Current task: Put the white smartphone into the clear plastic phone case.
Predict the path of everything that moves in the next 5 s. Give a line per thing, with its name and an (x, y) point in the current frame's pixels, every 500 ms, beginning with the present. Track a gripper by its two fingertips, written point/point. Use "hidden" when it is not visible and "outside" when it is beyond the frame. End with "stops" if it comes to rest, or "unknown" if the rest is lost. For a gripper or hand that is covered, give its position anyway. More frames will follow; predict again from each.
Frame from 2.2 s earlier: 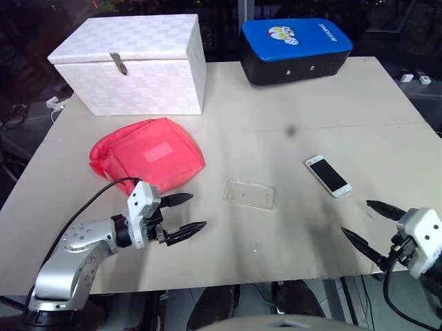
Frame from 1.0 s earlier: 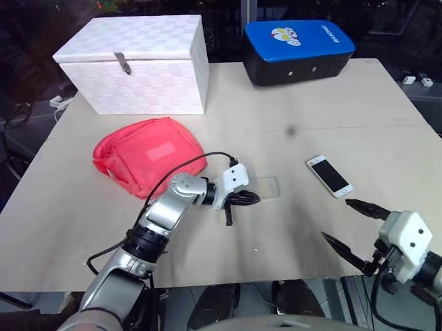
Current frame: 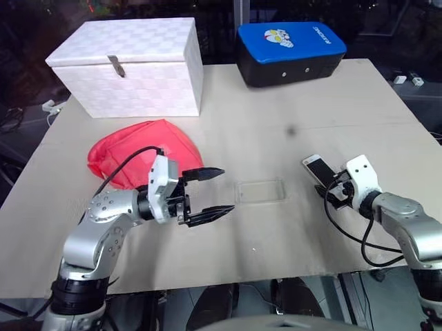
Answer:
white smartphone: (325, 175) (324, 176) (320, 174) (303, 173) (276, 188) (269, 194) (268, 194) stops
clear plastic phone case: (260, 192) (260, 192) (260, 192) (259, 193) (261, 194) (261, 194) (261, 195) (260, 198) (258, 201) stops
left gripper: (225, 171)/(235, 206) (228, 168)/(240, 204) (228, 168)/(241, 204) (219, 179)/(233, 213) (210, 185)/(224, 219) (206, 189)/(221, 223) (201, 195)/(216, 228) (196, 198)/(210, 231) (195, 199)/(209, 231) (196, 200)/(210, 232) (204, 202)/(215, 229)
right gripper: (336, 175)/(314, 185) (335, 177)/(316, 187) (331, 174)/(314, 186) (312, 169)/(299, 186) (283, 176)/(281, 201) (275, 181)/(278, 207) (274, 181)/(277, 206) (274, 183)/(279, 208) (271, 182)/(279, 207) (269, 178)/(280, 205) (266, 180)/(272, 200)

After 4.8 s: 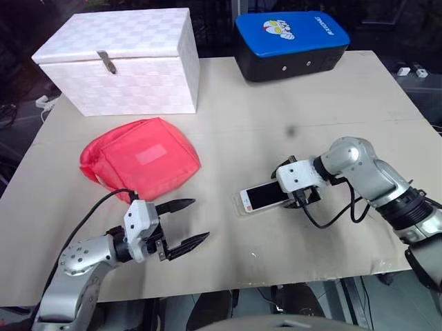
white smartphone: (266, 195) (264, 195) (267, 196) (269, 195) (271, 193) (268, 191) (271, 199) (272, 198) (273, 197) (279, 194) (286, 191)
clear plastic phone case: (258, 201) (256, 201) (257, 200) (257, 200) (257, 201) (253, 201) (254, 203) (257, 202) (260, 201) (265, 197) (270, 190)
left gripper: (196, 200)/(210, 232) (215, 204)/(224, 223) (221, 204)/(227, 217) (217, 196)/(223, 206) (204, 175)/(210, 181) (191, 204)/(195, 212) (189, 212)/(192, 221) (206, 208)/(210, 216) (224, 204)/(228, 212) (231, 190)/(235, 198) (231, 174)/(235, 181)
right gripper: (271, 176)/(282, 206) (259, 185)/(257, 191) (248, 193)/(247, 197) (245, 193)/(243, 196) (247, 183)/(245, 186) (248, 180)/(247, 183) (249, 182)/(247, 185) (258, 198)/(256, 201) (267, 215)/(265, 218) (270, 209)/(268, 212) (274, 193)/(272, 196)

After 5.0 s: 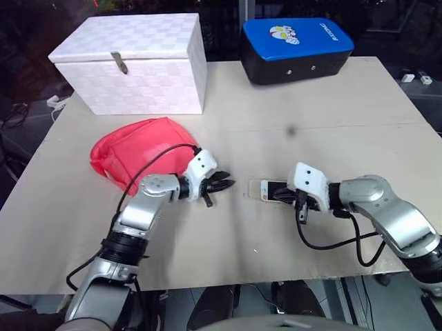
left gripper: (231, 174)/(235, 181) (230, 184)/(233, 192) (221, 191)/(224, 199) (216, 190)/(220, 198) (215, 191)/(218, 200) (215, 196)/(218, 205) (214, 197)/(218, 205) (214, 197)/(217, 205) (214, 197)/(218, 205) (216, 196)/(219, 204) (220, 191)/(224, 199)
right gripper: (274, 193)/(272, 196) (282, 202)/(281, 205) (281, 202)/(279, 205) (274, 200)/(273, 202) (269, 194)/(268, 197) (264, 184)/(263, 187) (261, 173)/(260, 176) (261, 162)/(261, 165) (269, 167)/(269, 170) (266, 166)/(265, 169) (263, 188)/(262, 192)

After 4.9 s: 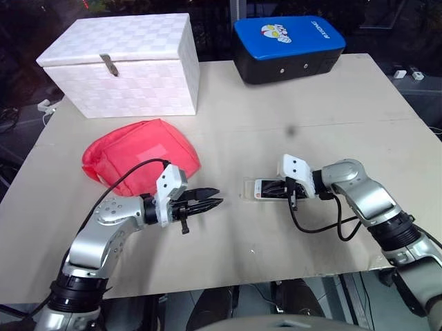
white smartphone: (280, 190) (281, 190) (282, 189) (283, 189) (285, 189) (283, 189) (275, 187) (274, 184) (274, 184) (272, 180) (265, 181)
clear plastic phone case: (266, 190) (268, 190) (269, 190) (270, 190) (273, 190) (273, 190) (272, 189) (273, 185) (274, 185) (272, 181) (264, 182)
left gripper: (220, 191)/(224, 199) (220, 190)/(224, 199) (234, 193)/(236, 197) (244, 189)/(246, 192) (246, 188)/(248, 191) (247, 188)/(248, 191) (246, 188)/(247, 191) (246, 188)/(247, 191) (247, 188)/(248, 191) (246, 185)/(247, 188) (227, 181)/(229, 183)
right gripper: (262, 188)/(262, 192) (263, 188)/(262, 191) (296, 177)/(295, 180) (315, 183)/(314, 186) (303, 181)/(302, 184) (308, 185)/(306, 187) (301, 185)/(300, 188) (299, 180)/(298, 183) (302, 172)/(300, 175) (296, 170)/(295, 172) (268, 164)/(267, 167)

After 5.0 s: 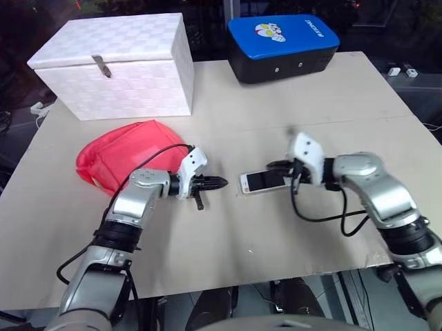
left gripper: (227, 181)/(229, 183) (229, 184)/(231, 186) (241, 184)/(242, 187) (243, 183)/(245, 186) (242, 182)/(243, 185) (246, 179)/(248, 182) (251, 177)/(252, 179) (250, 177)/(251, 180) (250, 181)/(252, 183) stops
right gripper: (268, 164)/(267, 167) (252, 177)/(250, 180) (270, 163)/(269, 166) (294, 172)/(293, 175) (291, 174)/(290, 176) (289, 173)/(288, 175) (287, 172)/(287, 174) (281, 174)/(280, 176) (279, 177)/(277, 180) (278, 177)/(277, 180) (282, 184)/(280, 187)

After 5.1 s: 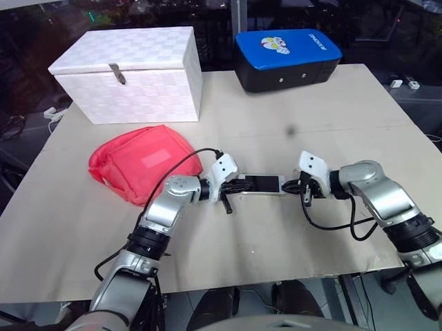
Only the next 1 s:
left gripper: (252, 183)/(253, 185) (253, 188)/(255, 190) (229, 159)/(243, 173)
right gripper: (282, 185)/(281, 188) (278, 189)/(278, 192) (315, 172)/(300, 196)

